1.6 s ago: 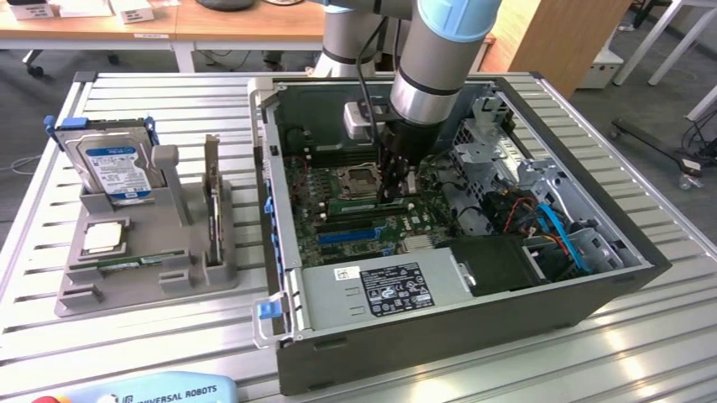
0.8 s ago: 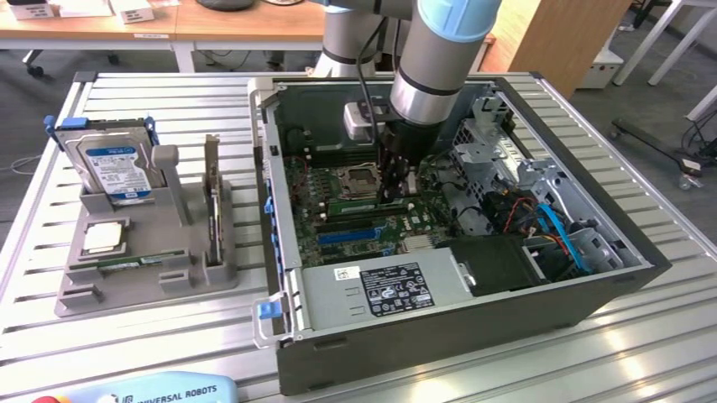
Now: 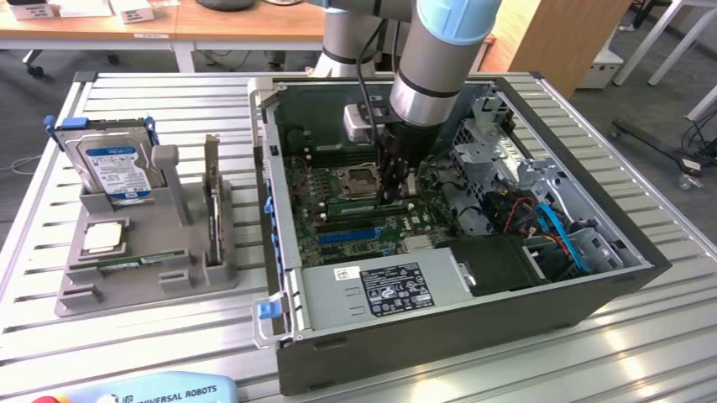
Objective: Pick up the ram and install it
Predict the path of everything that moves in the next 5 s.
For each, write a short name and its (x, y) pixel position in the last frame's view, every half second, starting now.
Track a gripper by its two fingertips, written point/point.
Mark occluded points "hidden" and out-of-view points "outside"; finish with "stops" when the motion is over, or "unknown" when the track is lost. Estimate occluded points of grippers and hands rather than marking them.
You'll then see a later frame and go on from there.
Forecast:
black robot gripper: (387, 204)/(385, 199) (387, 205)/(385, 200) (387, 205)/(385, 201) (387, 206)/(385, 202) (387, 207)/(385, 202) (387, 205)/(385, 201) (387, 203)/(385, 198) (388, 198)/(386, 194) (389, 194)/(387, 189) (390, 189)/(389, 185) (390, 188)/(389, 183)

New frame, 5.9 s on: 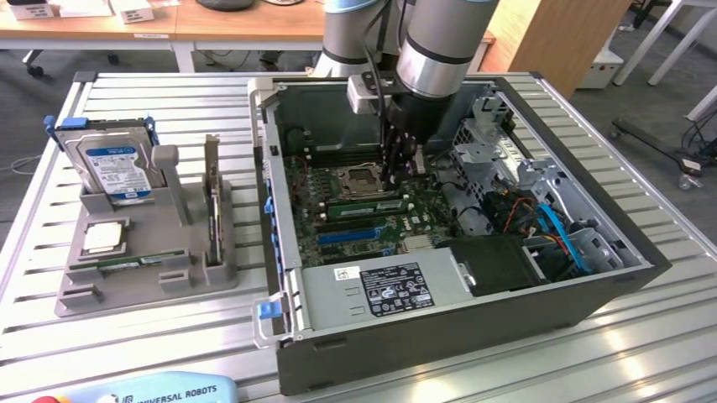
black robot gripper: (391, 187)/(390, 182) (392, 187)/(391, 182) (393, 186)/(391, 182) (393, 186)/(392, 182) (394, 186)/(393, 181) (399, 186)/(398, 181) (408, 186)/(407, 181) stops

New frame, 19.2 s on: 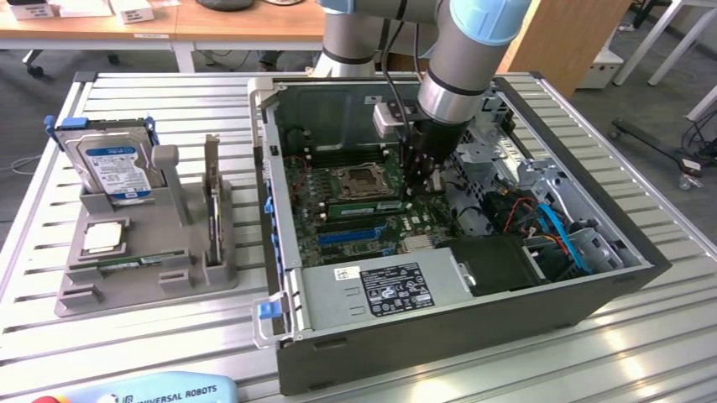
black robot gripper: (409, 200)/(408, 196) (410, 197)/(408, 192) (410, 194)/(409, 189) (410, 194)/(409, 189) (403, 194)/(402, 190) (392, 195)/(391, 190) (380, 195)/(379, 191) (369, 196)/(368, 192) (359, 198)/(358, 193) stops

